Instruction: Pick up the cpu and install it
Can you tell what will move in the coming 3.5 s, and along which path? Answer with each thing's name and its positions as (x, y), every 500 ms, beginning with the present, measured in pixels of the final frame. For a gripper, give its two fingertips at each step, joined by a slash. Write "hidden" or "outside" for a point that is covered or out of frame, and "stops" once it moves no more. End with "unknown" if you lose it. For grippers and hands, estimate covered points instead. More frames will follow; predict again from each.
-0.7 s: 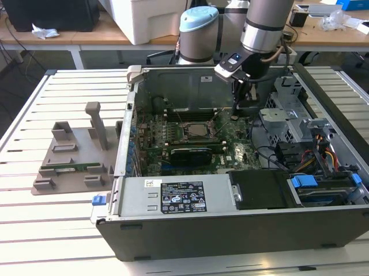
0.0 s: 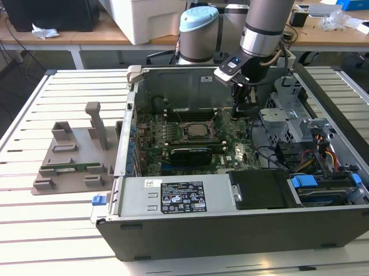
metal CPU socket lever: (221, 128) (221, 128) (221, 128) (220, 128) (219, 128) (216, 128) (212, 129) (210, 129)
gripper: (235, 117)/(235, 117) (235, 118)/(235, 118) (234, 120)/(234, 120) (232, 122)/(232, 121) (223, 122)/(223, 122) (217, 122)/(217, 122) (212, 122)/(212, 122) (207, 125)/(207, 125)

